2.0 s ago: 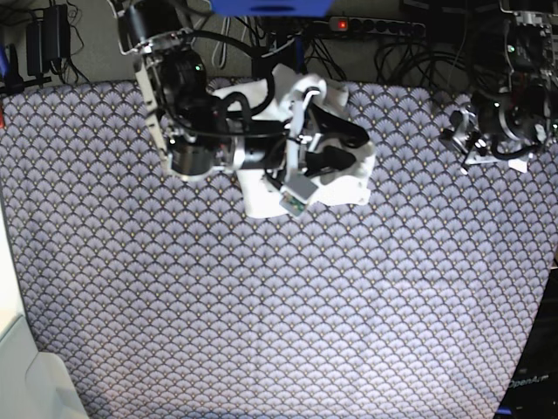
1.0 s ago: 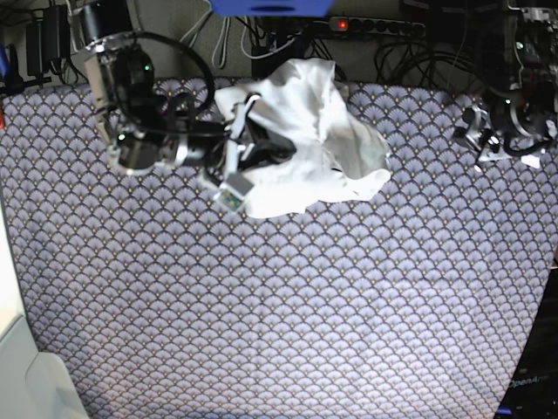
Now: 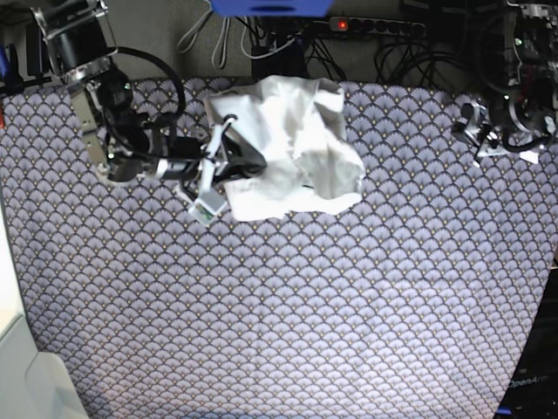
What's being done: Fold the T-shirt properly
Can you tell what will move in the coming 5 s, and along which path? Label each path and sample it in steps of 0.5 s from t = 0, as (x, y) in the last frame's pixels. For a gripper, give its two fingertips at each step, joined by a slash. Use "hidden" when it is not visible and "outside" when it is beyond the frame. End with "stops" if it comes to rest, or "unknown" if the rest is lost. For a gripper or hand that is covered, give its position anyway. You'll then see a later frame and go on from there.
robot's left gripper: (464, 123)/(455, 139) (462, 130)/(453, 146) (458, 128)/(450, 144) (458, 126)/(450, 142) (457, 123)/(448, 139) (447, 129)/(438, 146) (432, 134)/(425, 151) (400, 138)/(388, 177) (368, 132)/(351, 168) (363, 139)/(335, 169) (352, 138)/(314, 157)
robot's right gripper: (262, 164)/(260, 167) (261, 174)/(258, 178) (336, 129)/(334, 134) (330, 140)/(328, 146) (281, 184)/(278, 188) (246, 189)/(243, 192) (267, 156)/(264, 160) (261, 145)/(258, 149) (260, 145)/(258, 149) (247, 149)/(245, 154) (224, 161)/(221, 165)

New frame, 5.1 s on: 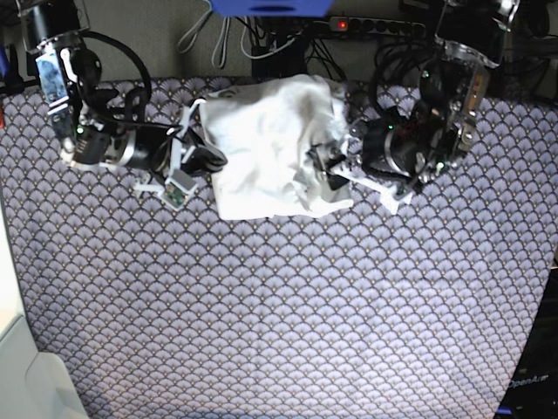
white T-shirt: (277, 148) (276, 148) (276, 148) (273, 146) (271, 144) (274, 159) (269, 183) (254, 195) (228, 202) (210, 206) (202, 207)
robot's left gripper: (351, 140)/(313, 159) (348, 148)/(309, 160) (342, 156)/(303, 161) (324, 145)/(286, 151) (307, 139)/(294, 143) (314, 162)/(307, 164) (301, 186)/(293, 184) (290, 216)/(283, 212) (241, 242)/(235, 236) (221, 247)/(217, 240) (204, 242)/(201, 233)
robot's right gripper: (224, 161)/(221, 165) (225, 160)/(222, 165) (224, 159)/(221, 163) (224, 158)/(221, 162) (224, 151)/(221, 155) (219, 150)/(216, 154) (150, 167)/(146, 170) (103, 164)/(99, 166) (90, 153)/(86, 155) (89, 153)/(86, 155) (70, 151)/(66, 153)

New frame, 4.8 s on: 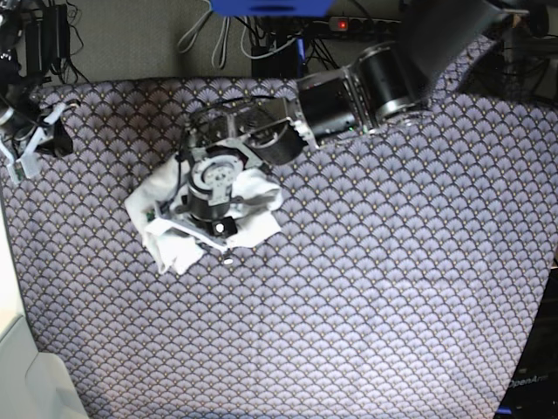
robot's left gripper: (207, 244)/(205, 236) (200, 258)/(194, 225) (205, 322)/(182, 286) (218, 296)/(189, 262) (242, 253)/(220, 214) (298, 223)/(272, 185) (322, 194)/(297, 159) (310, 199)/(310, 199) (280, 185)/(280, 185) (283, 230)/(283, 230) (276, 245)/(276, 245)
robot's right gripper: (72, 151)/(68, 152) (70, 151)/(66, 153) (70, 153)/(66, 155) (69, 157)/(65, 159) (69, 160)/(65, 162) (68, 166)/(65, 168) (87, 188)/(83, 189) (101, 208)/(97, 210) (119, 203)/(115, 205) (147, 165)/(143, 168) (149, 144)/(145, 147)

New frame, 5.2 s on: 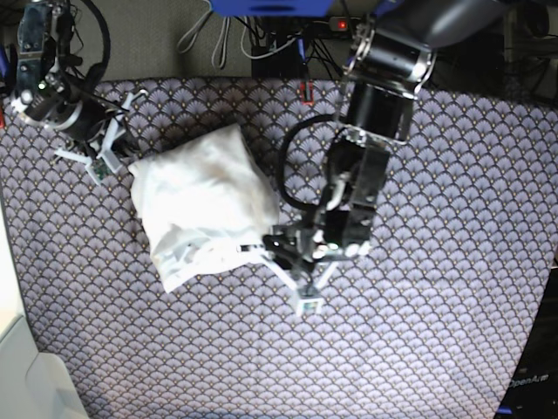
robot's left gripper: (274, 256)/(274, 256) (282, 221)/(282, 221) (277, 247)/(277, 247) (276, 256)/(276, 256) (274, 255)/(273, 255) (273, 256)/(273, 256) (271, 286)/(271, 286) (383, 207)/(383, 207) (420, 124)/(420, 124) (418, 93)/(418, 93) (416, 73)/(416, 73)
robot's right gripper: (138, 149)/(133, 152) (136, 161)/(132, 164) (111, 154)/(107, 157) (127, 175)/(123, 178) (149, 171)/(145, 174) (182, 142)/(178, 146) (126, 159)/(122, 162) (147, 160)/(143, 163) (192, 162)/(188, 166) (193, 164)/(189, 167) (207, 187)/(203, 191)

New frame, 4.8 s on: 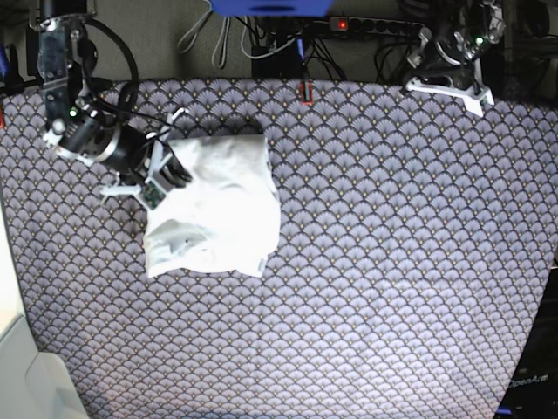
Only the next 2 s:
robot's left gripper: (418, 84)/(417, 84) (414, 45)/(414, 45) (417, 19)/(417, 19) outside (386, 33)/(385, 33)
robot's right gripper: (188, 177)/(185, 181) (247, 171)/(244, 175) (233, 151)/(230, 155) (151, 95)/(147, 98) (110, 35)/(107, 36)

